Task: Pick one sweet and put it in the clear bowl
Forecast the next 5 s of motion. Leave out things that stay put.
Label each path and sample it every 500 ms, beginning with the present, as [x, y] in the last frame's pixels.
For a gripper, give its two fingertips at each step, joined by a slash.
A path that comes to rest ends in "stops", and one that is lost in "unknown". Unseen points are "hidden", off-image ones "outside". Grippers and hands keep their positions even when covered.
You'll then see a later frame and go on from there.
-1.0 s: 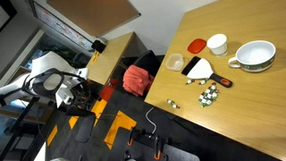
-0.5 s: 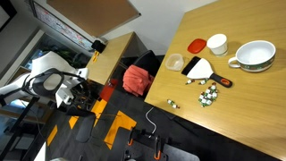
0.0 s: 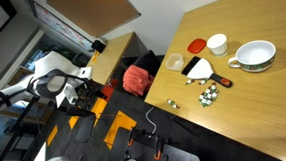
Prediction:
green and white wrapped sweet: [170, 102] [170, 102] [170, 102] [170, 102] [170, 102] [170, 102] [170, 102] [170, 102] [170, 102] [170, 102] [166, 94]
gripper: [106, 97]/[99, 91] [123, 98]/[118, 88] [140, 99]/[137, 86] [148, 102]/[146, 88] [150, 101]/[148, 87] [157, 105]/[158, 90] [164, 108]/[165, 93] [167, 109]/[167, 95] [168, 107]/[168, 97] [169, 103]/[169, 99] [166, 98]/[165, 95]

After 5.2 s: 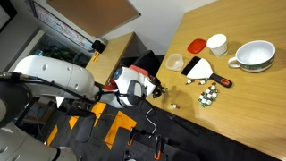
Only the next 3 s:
green and white wrapped sweet: [164, 90] [160, 73] [161, 68] [164, 62] [169, 58] [174, 60] [177, 63]
gripper: [163, 92]/[163, 89] [160, 75]/[159, 73] [160, 73]/[158, 71] [164, 64]/[162, 62] [169, 60]/[168, 58] [172, 61]/[169, 57] [172, 62]/[166, 54]

